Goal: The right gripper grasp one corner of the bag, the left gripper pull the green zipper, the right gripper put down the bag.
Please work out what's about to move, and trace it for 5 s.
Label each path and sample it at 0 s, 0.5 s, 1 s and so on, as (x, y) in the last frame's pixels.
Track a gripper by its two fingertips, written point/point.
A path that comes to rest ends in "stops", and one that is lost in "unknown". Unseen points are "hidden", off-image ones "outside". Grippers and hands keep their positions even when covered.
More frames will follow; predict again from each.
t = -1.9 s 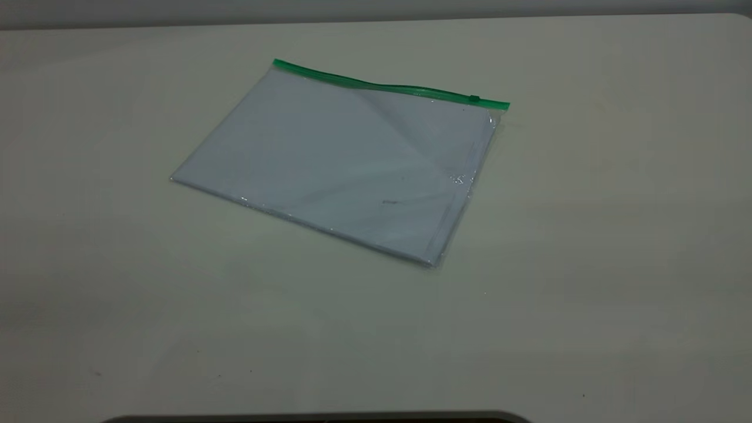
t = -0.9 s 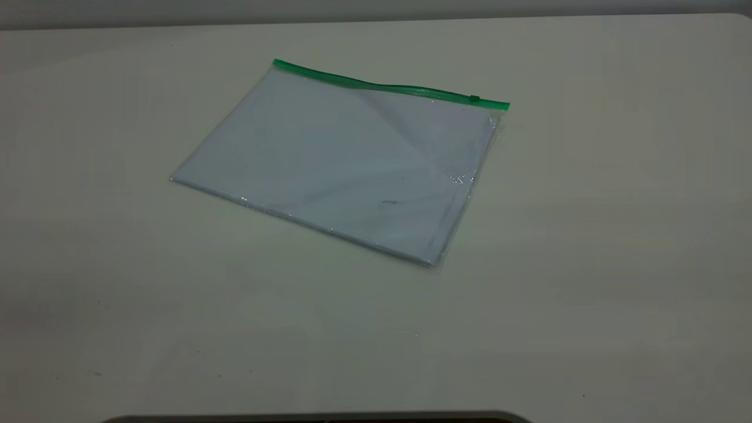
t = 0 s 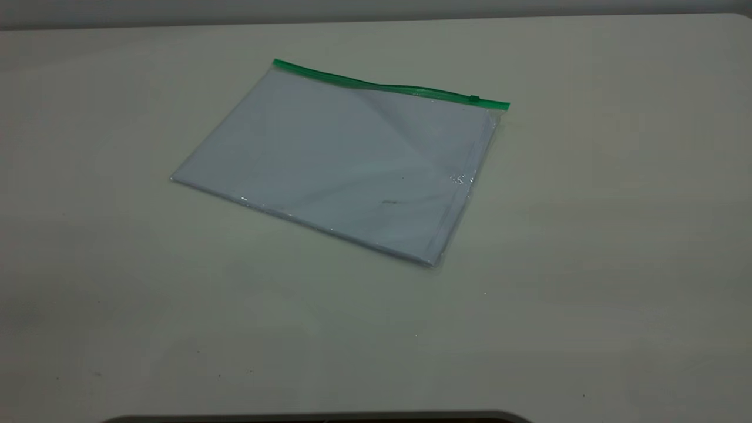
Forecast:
robot's right gripper: outside outside outside outside outside (689, 106)/(736, 112) (540, 112)/(573, 108) (474, 122)/(501, 121) (477, 123)/(503, 123) (478, 131)/(502, 136) (458, 119)/(481, 126)

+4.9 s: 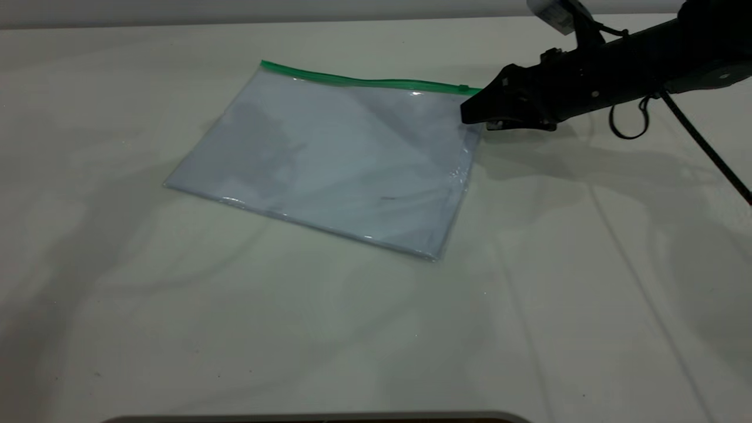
clear plastic bag with green zipper: (340, 154) (329, 155) (329, 154) (323, 154) (319, 157) (341, 169) (356, 182) (337, 189) (329, 183) (344, 173) (367, 167)
robot's left gripper: outside outside outside outside outside outside/(328, 24) (385, 32)/(388, 64) (407, 41)/(407, 76) (407, 41)/(408, 74) (409, 54)/(409, 58) (425, 38)/(425, 42)
robot's right gripper: (463, 116)/(486, 122) (452, 116)/(475, 122) (460, 113)/(484, 117) (413, 130)/(435, 130) (419, 129)/(420, 129) (446, 116)/(447, 116) (454, 125)/(455, 124) (423, 134)/(424, 133) (412, 107)/(412, 105) (417, 99)/(418, 98) (451, 69)/(452, 69)

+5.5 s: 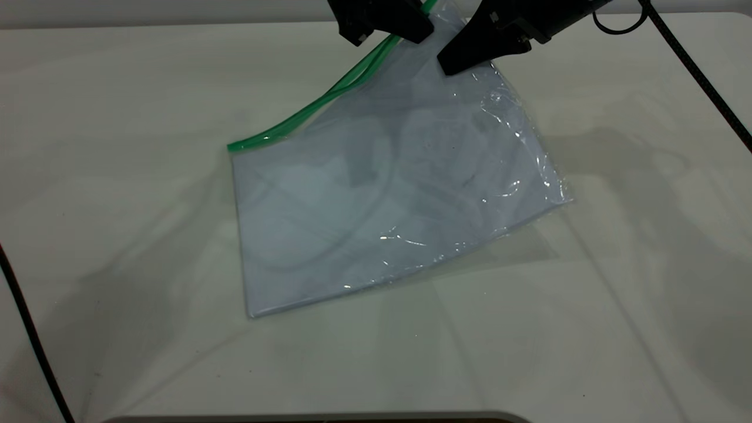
clear plastic bag with green zipper: (388, 168) (389, 164) (427, 137) (408, 156) (389, 174) (384, 179) (384, 179) (384, 179) (382, 177) (389, 169) (404, 156)
robot's left gripper: (420, 35)/(420, 38) (395, 34)/(395, 37) (331, 83)/(331, 87) (341, 59)/(342, 68) (374, 8)/(378, 30) (397, 5)/(400, 25) outside (396, 24)/(397, 43) (401, 26)/(402, 33) (395, 35)/(395, 38) (394, 34)/(394, 36)
robot's right gripper: (453, 63)/(454, 63) (447, 52)/(449, 52) (478, 40)/(479, 40) (479, 45)/(481, 44) (440, 71)/(441, 71) (436, 72)/(437, 72) (436, 72)/(437, 72) (437, 73)/(437, 72) (436, 72)/(437, 72) (438, 52)/(439, 52) (457, 36)/(458, 36)

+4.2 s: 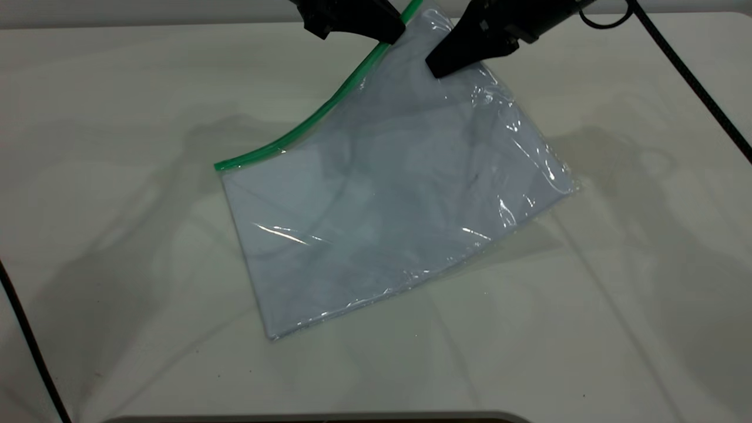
clear plastic bag with green zipper: (381, 176) (396, 163) (407, 152) (404, 148) (401, 143) (404, 144) (413, 152) (422, 159) (427, 170) stops
robot's left gripper: (399, 32)/(399, 34) (393, 36)/(394, 38) (386, 38)/(386, 40) (339, 66)/(339, 69) (290, 88)/(290, 91) (250, 104)/(249, 107) (223, 110)/(221, 118) (255, 84)/(259, 96) outside outside outside
robot's right gripper: (435, 64)/(436, 64) (447, 44)/(448, 44) (467, 30)/(468, 30) (471, 24)/(472, 24) (471, 21)/(472, 21) (472, 20)/(473, 20) (486, 20)/(487, 20) (483, 24)/(499, 27) outside outside outside

